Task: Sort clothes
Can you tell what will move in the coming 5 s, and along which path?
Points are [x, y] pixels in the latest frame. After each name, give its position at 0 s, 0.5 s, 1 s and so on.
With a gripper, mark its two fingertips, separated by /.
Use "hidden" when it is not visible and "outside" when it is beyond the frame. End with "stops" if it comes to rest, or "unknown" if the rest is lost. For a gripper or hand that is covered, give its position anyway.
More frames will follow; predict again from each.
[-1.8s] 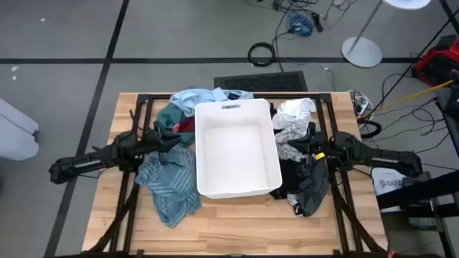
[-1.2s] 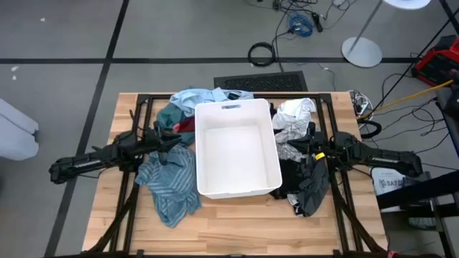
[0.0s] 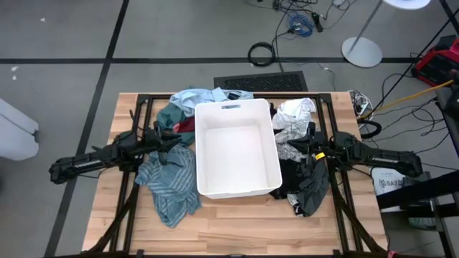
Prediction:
robot's left gripper: [182, 136]/[182, 140] [182, 136]/[183, 140] [182, 136]/[182, 140] [182, 136]/[182, 140] [182, 136]/[182, 140] [182, 136]/[182, 140] [182, 136]/[182, 140] [178, 131]/[179, 135] [168, 116]/[170, 119] [166, 102]/[171, 107] [167, 88]/[174, 94]
robot's right gripper: [287, 141]/[287, 141] [287, 141]/[287, 141] [287, 141]/[287, 141] [287, 141]/[287, 141] [287, 141]/[287, 141] [287, 141]/[287, 141] [287, 141]/[287, 141] [287, 141]/[287, 141] [293, 130]/[293, 128] [292, 118]/[298, 112] [292, 110]/[301, 105]

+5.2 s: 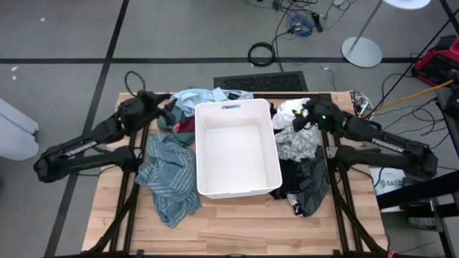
robot's left gripper: [170, 94]/[178, 99] [171, 95]/[178, 100] [171, 95]/[178, 100] [171, 95]/[178, 101] [171, 95]/[178, 101] [171, 95]/[178, 101] [171, 95]/[178, 101] [171, 95]/[178, 101] [171, 95]/[178, 101] [179, 104]/[184, 110] [191, 132]/[190, 141]
robot's right gripper: [293, 111]/[302, 106] [293, 113]/[302, 108] [297, 122]/[305, 116] [289, 132]/[295, 126] [292, 133]/[297, 128] [294, 131]/[295, 131] [295, 131]/[295, 131] [295, 131]/[295, 131] [294, 131]/[294, 130] [293, 128]/[293, 128] [290, 141]/[290, 141]

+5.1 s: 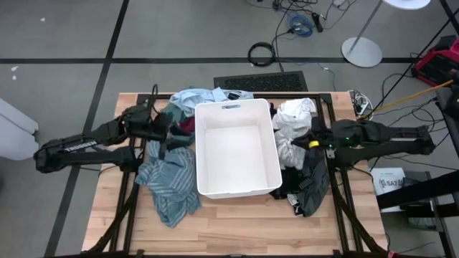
grey leaf-patterned garment: [292, 147] [298, 137] [299, 118] [300, 120] [298, 131] [295, 143] [294, 163] [288, 200] [275, 219] [270, 220] [270, 222]
robot's left gripper: [192, 136]/[190, 145] [192, 149]/[188, 158] [191, 152]/[187, 161] [191, 151]/[188, 160] [191, 151]/[188, 160] [192, 150]/[188, 159] [188, 169]/[180, 179] [183, 178]/[175, 188] [201, 197]/[193, 206] [203, 221]/[194, 231] [202, 244]/[193, 255]
robot's right gripper: [291, 142]/[291, 142] [313, 111]/[313, 111] [316, 99]/[316, 99] [321, 87]/[321, 87] [311, 108]/[311, 108] [300, 145]/[300, 145] [292, 171]/[292, 171] [305, 213]/[305, 213] [281, 210]/[281, 210] [271, 209]/[271, 209] [258, 199]/[258, 199]

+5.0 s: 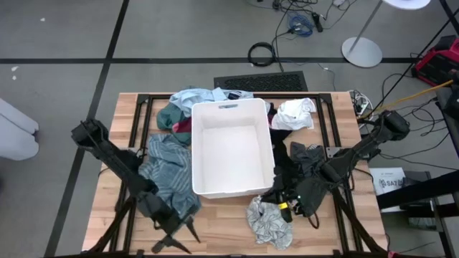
grey leaf-patterned garment: [270, 222] [269, 222] [270, 220] [269, 220] [268, 220] [268, 220] [268, 219] [268, 219] [267, 219] [264, 222] [253, 228]
white plastic bin: [232, 148] [229, 148] [232, 135] stops
robot's left gripper: [202, 244]/[193, 255] [223, 221]/[218, 232] [230, 199]/[227, 210] [224, 226]/[216, 236] [231, 230]/[225, 241] [249, 228]/[245, 240] [247, 228]/[243, 239] [247, 228]/[243, 239] [247, 227]/[243, 238] [245, 233]/[240, 244] [242, 226]/[238, 239]
robot's right gripper: [258, 199]/[258, 199] [257, 204]/[257, 204] [267, 217]/[267, 217] [268, 216]/[268, 216] [260, 211]/[260, 211] [261, 223]/[260, 216] [277, 204]/[279, 196] [283, 191]/[288, 185] [282, 194]/[283, 192] [273, 203]/[273, 202] [271, 197]/[271, 197]

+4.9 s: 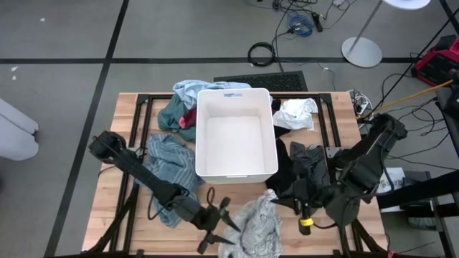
grey leaf-patterned garment: [253, 229] [255, 224] [255, 224] [255, 224] [255, 221] [255, 200] [249, 182] [239, 196] [237, 214] stops
robot's left gripper: [241, 232]/[236, 244] [232, 222]/[231, 233] [231, 213]/[233, 223] [232, 212]/[234, 221] [233, 222]/[233, 223] [222, 196]/[222, 196] [201, 178]/[201, 178] [189, 223]/[189, 223] [201, 242]/[200, 242] [206, 205]/[206, 205] [206, 199]/[207, 202]
robot's right gripper: [271, 199]/[271, 199] [275, 189]/[275, 189] [277, 189]/[277, 189] [277, 189]/[277, 189] [277, 189]/[277, 189] [287, 157]/[287, 157] [299, 142]/[299, 142] [299, 197]/[299, 197] [283, 227]/[283, 227] [282, 190]/[282, 190] [276, 196]/[278, 193]

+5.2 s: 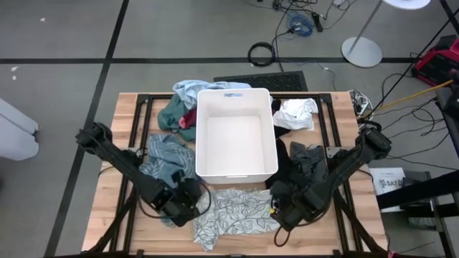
grey leaf-patterned garment: [237, 214] [237, 214] [237, 214] [240, 213] [244, 212] [247, 212] [248, 212] stops
robot's left gripper: [199, 189]/[201, 194] [200, 205]/[200, 211] [201, 203]/[201, 209] [203, 197]/[204, 203] [202, 202]/[203, 208] [202, 202]/[203, 207] [206, 203]/[207, 209] [214, 211]/[215, 216] [209, 207]/[213, 212] [218, 207]/[225, 214] [220, 207]/[221, 209]
robot's right gripper: [275, 199]/[279, 191] [277, 203]/[283, 192] [289, 215]/[297, 209] [274, 213]/[282, 208] [278, 211]/[278, 210] [299, 202]/[299, 202] [296, 211]/[296, 211] [292, 216]/[293, 215] [286, 222]/[294, 212] [285, 218]/[294, 206] [287, 221]/[296, 208]

